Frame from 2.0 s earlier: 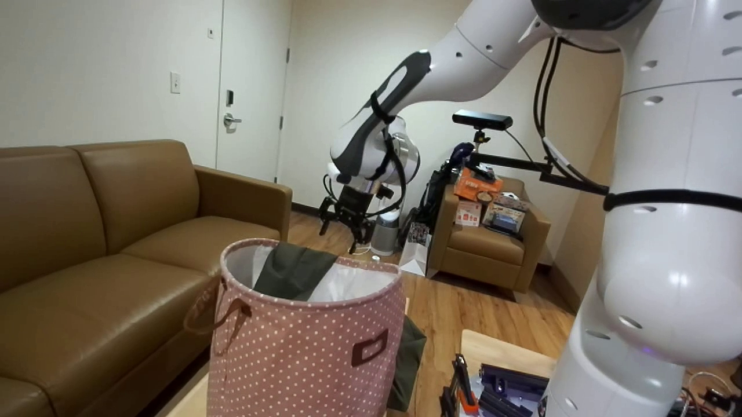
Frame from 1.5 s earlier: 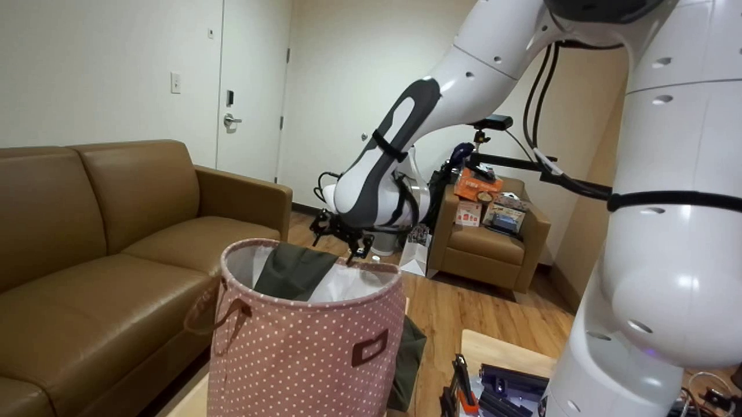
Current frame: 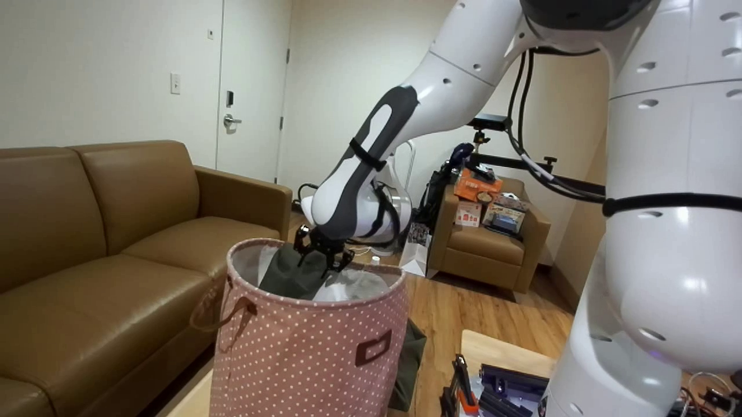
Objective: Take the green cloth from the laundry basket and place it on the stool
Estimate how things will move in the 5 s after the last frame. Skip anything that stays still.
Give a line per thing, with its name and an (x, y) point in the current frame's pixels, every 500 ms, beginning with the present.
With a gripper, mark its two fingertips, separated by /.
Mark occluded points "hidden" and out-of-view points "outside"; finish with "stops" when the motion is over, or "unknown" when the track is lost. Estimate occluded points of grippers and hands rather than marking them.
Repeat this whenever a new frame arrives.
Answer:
gripper: (301, 265)/(322, 276) (302, 264)/(307, 267) (310, 262)/(317, 265) (316, 265)/(337, 275) (308, 274)/(321, 280) (311, 273)/(311, 273) (300, 242)/(301, 242) (311, 191)/(311, 192) (340, 203)/(342, 207) (315, 206)/(326, 223) (298, 229)/(323, 252)

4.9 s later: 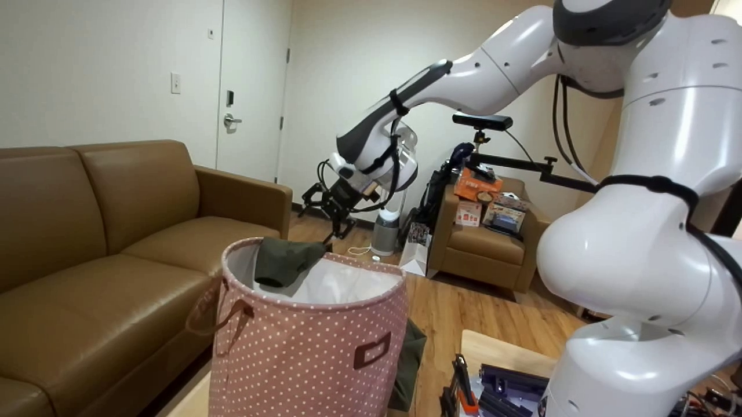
green cloth: (340, 303) (339, 305) (337, 306) (337, 305) (335, 303) (347, 313) (360, 323) (371, 333) (372, 345) stops
gripper: (301, 218)/(323, 242) (290, 244)/(318, 264) (289, 261)/(310, 273) (290, 266)/(297, 271) (289, 252)/(290, 252) (323, 220)/(323, 221) (332, 227)/(332, 227) (345, 262)/(345, 263) (351, 286)/(358, 290) (337, 255)/(351, 265) (327, 207)/(349, 221)

